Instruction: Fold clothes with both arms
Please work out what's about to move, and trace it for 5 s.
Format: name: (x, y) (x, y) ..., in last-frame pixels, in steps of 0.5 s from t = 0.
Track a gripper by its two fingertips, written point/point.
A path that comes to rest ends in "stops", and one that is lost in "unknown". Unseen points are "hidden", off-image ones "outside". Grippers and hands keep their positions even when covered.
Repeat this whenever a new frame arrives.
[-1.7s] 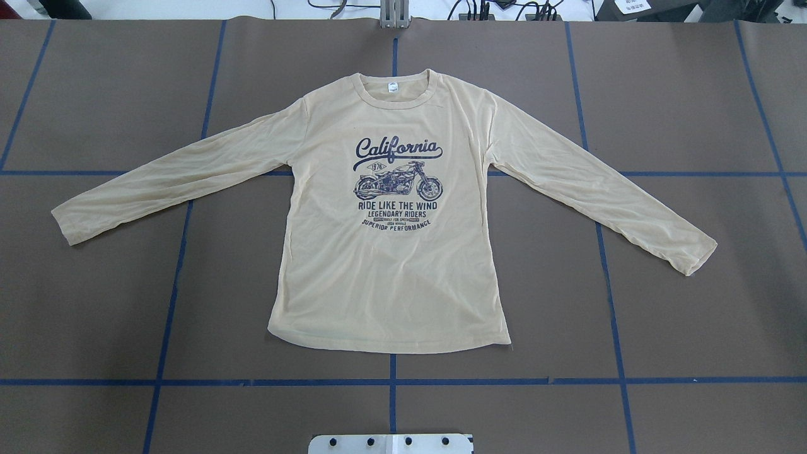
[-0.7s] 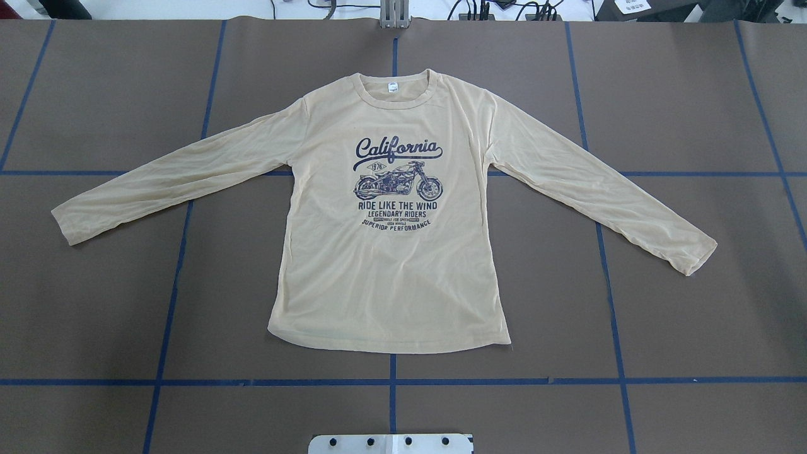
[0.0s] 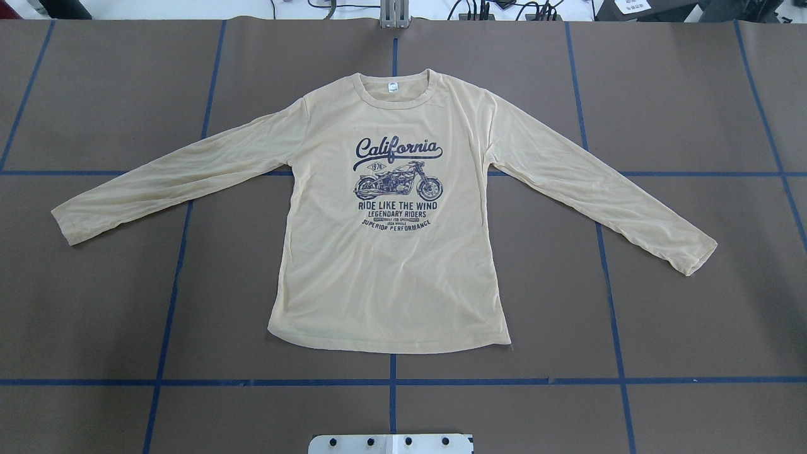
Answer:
cream long-sleeve printed shirt: (388, 206) (388, 206) (388, 206) (388, 206) (388, 206) (388, 206) (386, 205) (381, 204) (375, 203) (373, 202) (361, 205)
robot's right gripper: outside (752, 207)/(795, 205) (696, 224)/(737, 230) (697, 228)/(735, 235) (693, 231)/(726, 237) (703, 237)/(708, 238) (684, 225)/(684, 225) (622, 173)/(622, 173) (558, 113)/(558, 113) (462, 83)/(463, 83) (353, 98)/(353, 98)

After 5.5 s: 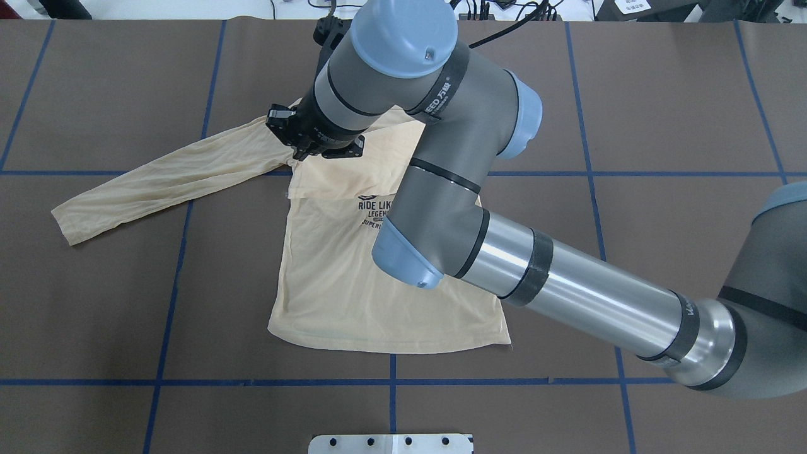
robot's left gripper: outside outside outside outside (13, 182)/(47, 191) (38, 191)/(64, 198) (46, 198)/(67, 204) (50, 204)/(68, 209) (55, 208)/(66, 211) (80, 202)/(80, 202) (158, 137)/(159, 137)
robot's right gripper: (299, 153)/(299, 154) (277, 188)/(291, 191) (256, 189)/(312, 202) (368, 193)/(420, 209) (506, 153)/(553, 176) (580, 139)/(625, 164) (588, 140)/(632, 165) (589, 142)/(633, 167) (588, 142)/(632, 167) (595, 136)/(639, 162) (640, 140)/(683, 162)

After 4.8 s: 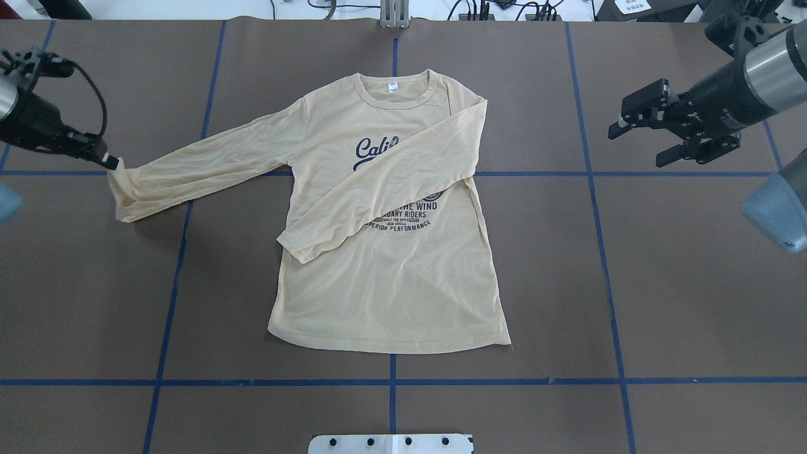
cream long-sleeve printed shirt: (363, 211) (374, 211) (382, 211) (387, 213) stops
robot's left gripper: (116, 166)/(116, 166) (239, 138)/(239, 138) (348, 144)/(348, 144) (412, 151)/(412, 151) (434, 140)/(434, 140) (446, 136)/(447, 136) (436, 144)/(460, 139) (355, 166)/(405, 155) (283, 178)/(332, 168) (229, 182)/(278, 177) (209, 189)/(258, 185)
robot's right gripper: (611, 135)/(655, 160) (678, 145)/(722, 163) (705, 142)/(749, 158) (717, 138)/(761, 154) (718, 137)/(763, 154) (718, 137)/(762, 154) (717, 136)/(761, 153) (683, 147)/(727, 172) (586, 207)/(628, 239) (527, 275)/(563, 309) (505, 307)/(536, 345)

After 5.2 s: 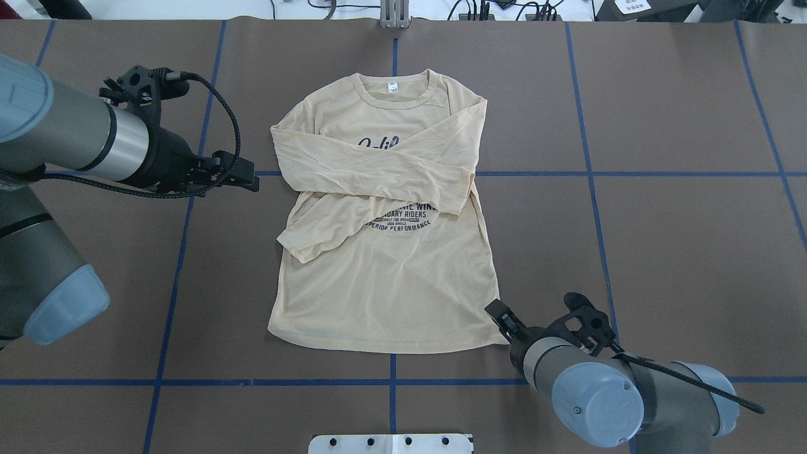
cream long-sleeve printed shirt: (388, 214) (388, 214) (388, 214) (388, 214) (388, 214) (391, 218) (400, 232) stops
robot's left gripper: (208, 189)/(256, 185) (207, 189)/(256, 185) (205, 190)/(253, 186) (204, 191)/(253, 187) (205, 191)/(253, 186) (209, 197)/(257, 182) (229, 261)/(276, 237) (256, 331)/(298, 310) (274, 353)/(306, 336) (286, 356)/(312, 343) (290, 356)/(308, 347)
robot's right gripper: (496, 312)/(527, 349) (491, 320)/(520, 355) (493, 323)/(516, 350) (497, 327)/(512, 344) (506, 335)/(506, 335) (516, 342)/(516, 342) (535, 366)/(535, 366) stops

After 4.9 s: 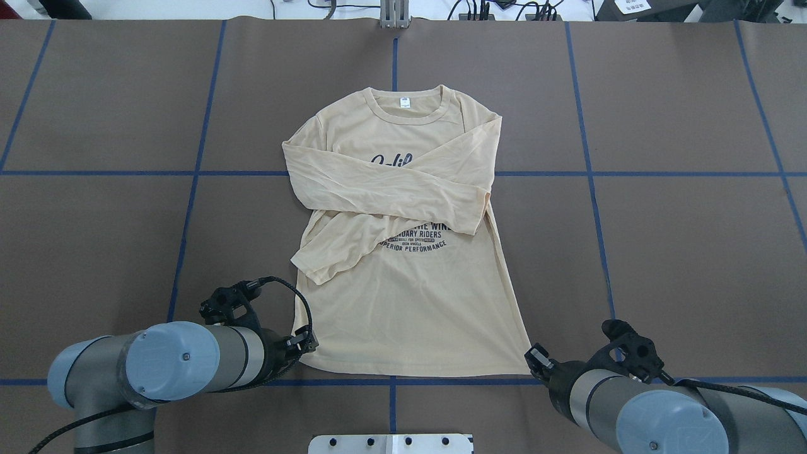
cream long-sleeve printed shirt: (402, 236) (402, 237) (400, 248) (399, 277) (396, 260) (394, 237) (392, 217) (392, 213) (392, 207) (392, 201) (393, 199)
robot's left gripper: (289, 357)/(310, 346) (298, 352)/(299, 352) (281, 362)/(281, 362) (275, 387)/(276, 386) (271, 333)/(272, 333) (272, 247)/(273, 247) (269, 215)/(269, 215) (277, 182)/(278, 182) (279, 169)/(280, 169) (284, 157)/(285, 156) (287, 151)/(287, 151)
robot's right gripper: (536, 369)/(536, 369) (537, 369)/(537, 369) (537, 382)/(537, 382) (542, 419)/(542, 419) (554, 351)/(554, 351) (539, 265)/(539, 265) (536, 197)/(536, 197) (526, 160)/(526, 160) (508, 141)/(508, 141) (506, 133)/(506, 133) (505, 127)/(505, 127)

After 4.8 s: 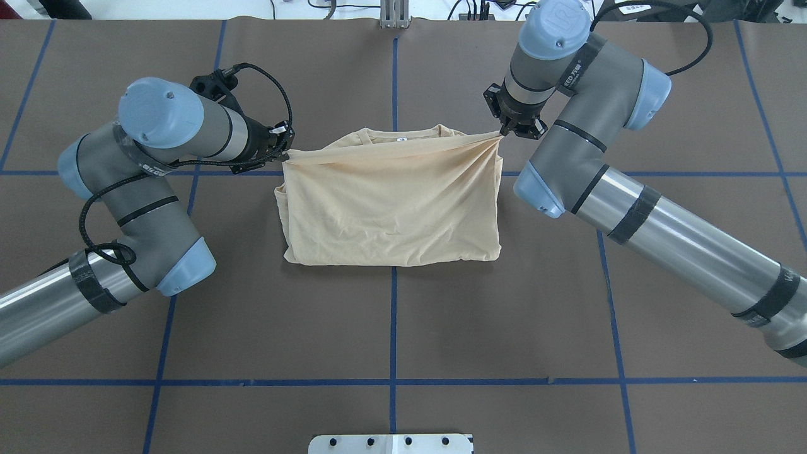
robot's left gripper: (285, 154)/(285, 154) (287, 151)/(289, 150) (279, 150)/(297, 139) (270, 143)/(288, 131) (261, 144)/(279, 132) (256, 143)/(275, 131) (252, 142)/(271, 130) (249, 143)/(268, 131) (247, 141)/(266, 130) (242, 141)/(261, 130) (240, 142)/(259, 131)
robot's right gripper: (505, 129)/(505, 129) (502, 125)/(502, 125) (483, 110)/(506, 129) (501, 146)/(526, 172) (497, 192)/(518, 225) (501, 223)/(519, 257) (491, 239)/(509, 272) (491, 241)/(509, 272) (491, 241)/(507, 269) (494, 244)/(497, 248) (493, 238)/(493, 238)

